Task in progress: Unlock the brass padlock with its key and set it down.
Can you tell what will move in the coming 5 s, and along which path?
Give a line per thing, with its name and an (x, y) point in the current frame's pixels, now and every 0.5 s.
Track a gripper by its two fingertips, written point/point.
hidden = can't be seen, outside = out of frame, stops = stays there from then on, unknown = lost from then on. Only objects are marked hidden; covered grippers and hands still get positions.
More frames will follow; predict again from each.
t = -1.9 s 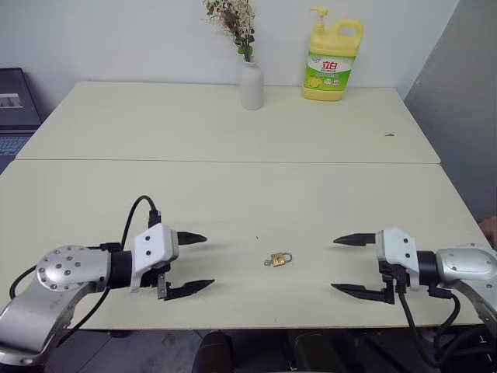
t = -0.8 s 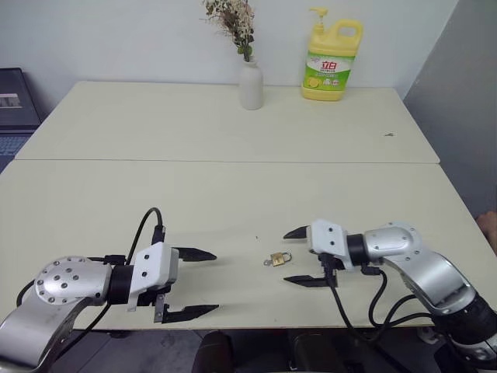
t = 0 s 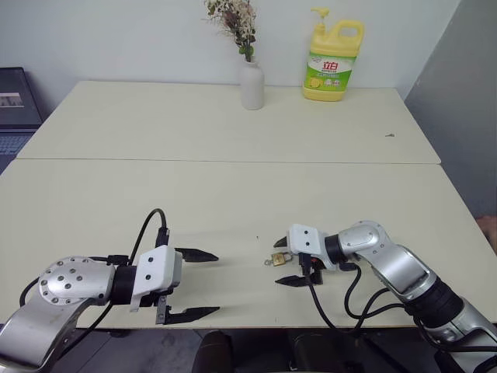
brass padlock: (280, 259) (280, 263) (304, 243) (305, 197) (298, 198) (290, 199) (288, 200) (287, 200) (285, 199) (286, 196) (289, 191)
small silver key: (269, 263) (267, 265) (291, 242) (292, 195) (285, 197) (277, 199) (275, 200) (274, 199) (272, 198) (273, 196) (275, 191)
left gripper: (219, 259)/(221, 308) (221, 257)/(223, 306) (221, 221)/(233, 256) (235, 193)/(246, 224) (253, 190)/(261, 215) (271, 188)/(277, 207) (277, 197)/(279, 200) (277, 197)/(277, 200) (275, 196)/(275, 199) (275, 194)/(276, 201) (271, 190)/(277, 210)
right gripper: (273, 246)/(275, 281) (273, 256)/(273, 270) (296, 237)/(297, 248) (301, 188)/(300, 201) (293, 189)/(292, 203) (286, 191)/(285, 205) (283, 192)/(282, 206) (282, 191)/(281, 206) (281, 190)/(279, 205) (282, 188)/(280, 202) (285, 183)/(282, 198)

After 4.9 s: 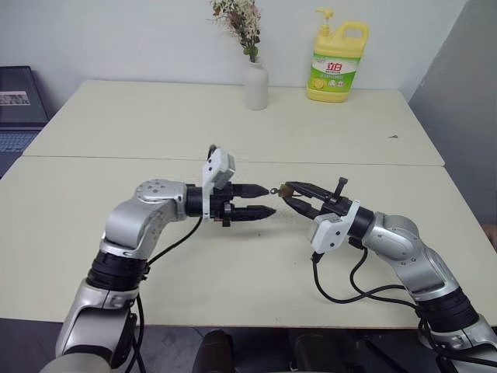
brass padlock: (289, 191) (288, 192) (287, 193) (286, 193) (286, 193) (285, 194) (285, 199) (284, 204) (284, 209) (283, 211) (280, 216)
small silver key: (276, 191) (274, 192) (273, 194) (272, 193) (271, 193) (271, 193) (270, 197) (270, 202) (269, 205) (269, 206) (266, 213)
left gripper: (269, 191)/(276, 211) (276, 187)/(281, 207) (280, 184)/(285, 204) (280, 186)/(285, 201) (280, 189)/(285, 198) (279, 190)/(285, 198) (278, 194)/(284, 203) (278, 199)/(284, 208) (277, 202)/(283, 212) (277, 204)/(283, 214) (274, 210)/(280, 218)
right gripper: (285, 183)/(283, 198) (284, 183)/(282, 199) (283, 184)/(281, 200) (296, 184)/(292, 204) (309, 184)/(302, 208) (303, 189)/(300, 202) (293, 196)/(293, 199) (291, 201)/(291, 204) (290, 207)/(291, 210) (290, 210)/(290, 214) (311, 219)/(307, 249)

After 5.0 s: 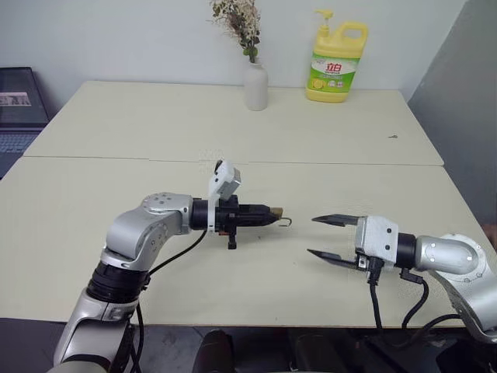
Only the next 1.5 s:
brass padlock: (280, 216) (276, 232) (270, 230) (268, 228)
small silver key: (266, 213) (264, 231) (259, 233) (258, 234)
left gripper: (274, 210)/(280, 218) (272, 228)/(277, 234) (264, 221)/(273, 234) (237, 211)/(248, 231)
right gripper: (311, 219)/(307, 249) (314, 234)/(310, 279) (310, 229)/(305, 273) (311, 230)/(305, 273)

